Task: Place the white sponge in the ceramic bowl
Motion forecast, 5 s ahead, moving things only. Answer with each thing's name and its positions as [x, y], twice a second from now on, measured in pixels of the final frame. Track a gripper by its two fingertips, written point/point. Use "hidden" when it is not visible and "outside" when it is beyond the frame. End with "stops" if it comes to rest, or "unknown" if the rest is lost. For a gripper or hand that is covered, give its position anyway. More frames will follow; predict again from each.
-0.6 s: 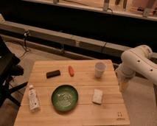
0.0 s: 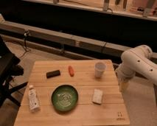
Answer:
robot's right gripper: [122, 91]/[118, 73] [122, 91]/[118, 73] [122, 91]/[118, 73] [122, 92]/[117, 74] [120, 92]/[114, 74] [120, 93]/[111, 76] [119, 93]/[109, 77] [119, 94]/[107, 78] [117, 95]/[104, 80] [116, 95]/[102, 81] [115, 96]/[100, 82]

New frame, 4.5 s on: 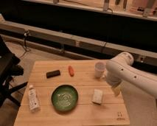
robot's right gripper: [116, 95]/[102, 81] [115, 96]/[100, 82] [113, 97]/[99, 83] [111, 97]/[97, 84] [110, 97]/[95, 86] [109, 98]/[94, 87] [109, 98]/[93, 88] [108, 98]/[92, 89] [108, 99]/[92, 90] [107, 100]/[92, 91] [107, 101]/[92, 92]

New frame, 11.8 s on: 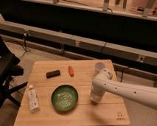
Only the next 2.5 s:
white sponge: [96, 95] [92, 94] [87, 94] [83, 94] [78, 95] [74, 95]
robot's right gripper: [97, 98]/[93, 96] [93, 97]/[90, 95] [88, 97]/[84, 95] [83, 97]/[79, 96] [79, 97]/[75, 96] [75, 97]/[71, 96]

